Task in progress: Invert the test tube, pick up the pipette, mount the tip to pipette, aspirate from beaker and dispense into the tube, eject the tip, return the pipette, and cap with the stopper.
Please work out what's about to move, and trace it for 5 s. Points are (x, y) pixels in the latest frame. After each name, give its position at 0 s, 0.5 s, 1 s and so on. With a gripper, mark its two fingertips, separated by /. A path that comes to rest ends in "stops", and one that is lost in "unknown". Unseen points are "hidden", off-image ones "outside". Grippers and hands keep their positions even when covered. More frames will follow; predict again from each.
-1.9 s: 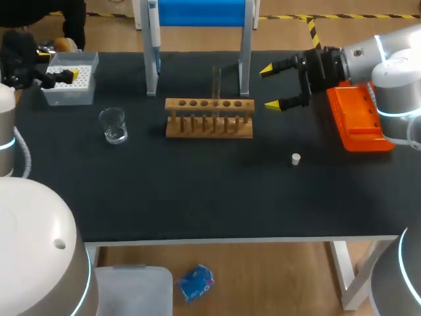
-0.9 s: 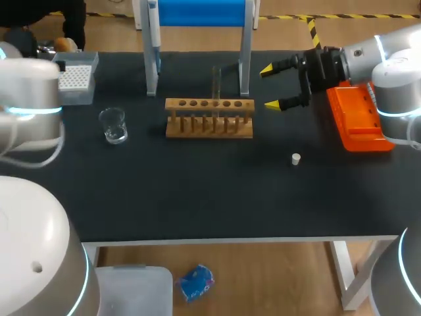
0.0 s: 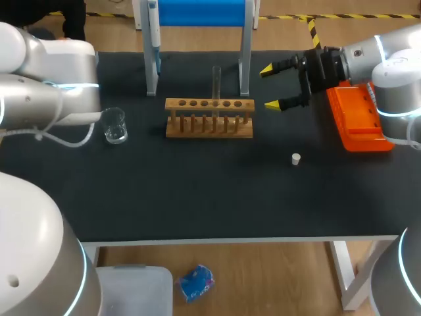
robot's left gripper: (45, 68)/(73, 66) (47, 69)/(72, 67) (49, 69)/(70, 68) (50, 68)/(69, 67) (52, 68)/(70, 67) (54, 68)/(69, 68) (56, 69)/(65, 68) (60, 69)/(63, 69) (59, 67)/(61, 67) (58, 62)/(60, 62) (55, 55)/(57, 55)

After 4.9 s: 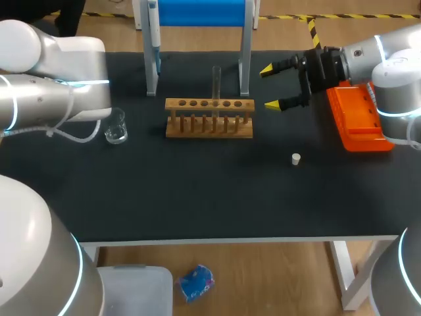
small blue pipette tip: hidden hidden hidden (78, 60) (141, 74) (162, 84) (185, 88) (207, 92) (216, 101) (220, 103) (220, 102)
robot's left gripper: (55, 57)/(58, 57) (58, 48)/(61, 48) (85, 52)/(87, 53) (77, 50)/(79, 51) (143, 64)/(145, 66) (164, 74)/(165, 76) (173, 75)/(174, 78) (211, 83)/(212, 85) (220, 91)/(221, 93) (224, 94)/(225, 96) (225, 92)/(226, 94)
robot's right gripper: (263, 105)/(258, 78) (263, 105)/(258, 78) (263, 105)/(258, 78) (263, 105)/(258, 78) (263, 105)/(258, 78) (263, 105)/(258, 78) (263, 105)/(258, 78) (263, 105)/(258, 78) (263, 105)/(258, 78) (263, 105)/(258, 78) (270, 97)/(267, 69)

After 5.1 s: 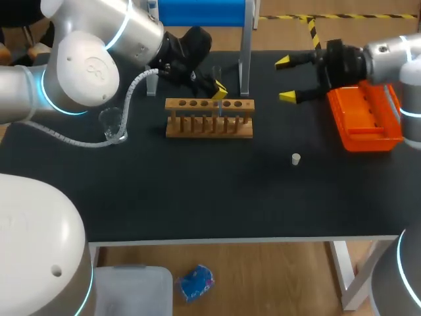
small blue pipette tip: (220, 102) (220, 103) (220, 103) (220, 103) (220, 103) (222, 102) (226, 103) (249, 102) (264, 104) (270, 106) (271, 106)
robot's left gripper: (225, 92)/(226, 94) (225, 92)/(226, 94) (225, 92)/(226, 94) (225, 92)/(226, 94) (225, 92)/(226, 94) (226, 93)/(227, 95) (223, 88)/(228, 98) (221, 82)/(230, 104) stops
robot's right gripper: (276, 96)/(272, 69) (263, 117)/(257, 91) (232, 125)/(226, 99) (221, 122)/(216, 99) (214, 113)/(212, 103) (213, 107)/(212, 105) (215, 107)/(214, 105) (239, 106)/(238, 104) (256, 108)/(256, 106) (260, 110)/(260, 108) (263, 111)/(263, 109)

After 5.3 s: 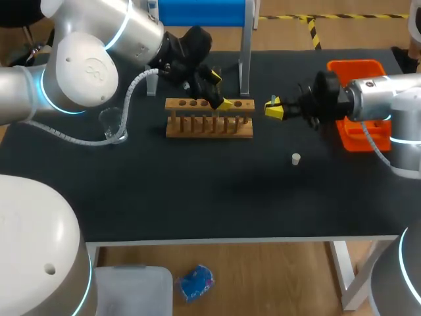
robot's left gripper: (221, 82)/(230, 104) (214, 78)/(226, 99) (141, 58)/(162, 71) (134, 59)/(161, 68) (126, 50)/(155, 51) (136, 40)/(166, 39) (136, 29)/(167, 26) (136, 21)/(167, 19) (139, 17)/(169, 16) (141, 17)/(171, 16) (142, 14)/(172, 14)

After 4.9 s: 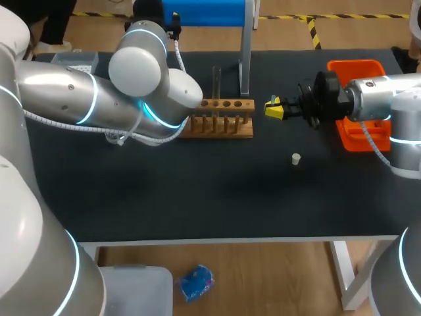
white and blue pipette: hidden hidden hidden hidden hidden hidden hidden (151, 24) (158, 28) (164, 31) (166, 36)
robot's left gripper: (142, 15)/(172, 14) (142, 13)/(172, 13) (150, 15)/(162, 16) (152, 16)/(160, 16) (152, 8)/(160, 8) (155, 3)/(163, 3) outside (146, 6)/(154, 8) (162, 5)/(169, 9) (176, 17)/(180, 24) (170, 20)/(170, 27)

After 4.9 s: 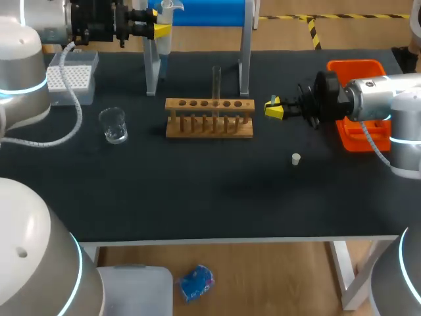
small blue pipette tip: (272, 106) (272, 106) (272, 106) (272, 106) (272, 106) (265, 107) (253, 108) (242, 109) (231, 108) (221, 106) (215, 105)
white and blue pipette: (164, 34) (182, 51) (202, 64) (207, 55) (213, 46) (215, 43) (214, 44) stops
robot's left gripper: (169, 20)/(170, 27) (186, 35)/(185, 43) (207, 52)/(209, 60) (217, 39)/(219, 47) (223, 30)/(223, 38) (221, 30)/(222, 38) stops
robot's right gripper: (263, 111)/(263, 109) (263, 111)/(263, 109) (263, 111)/(263, 109) (263, 111)/(263, 109) (263, 111)/(263, 109) (263, 111)/(263, 109) (263, 111)/(263, 109) (237, 113)/(237, 111) (224, 114)/(223, 112) (214, 108)/(213, 106) (205, 109)/(205, 107)

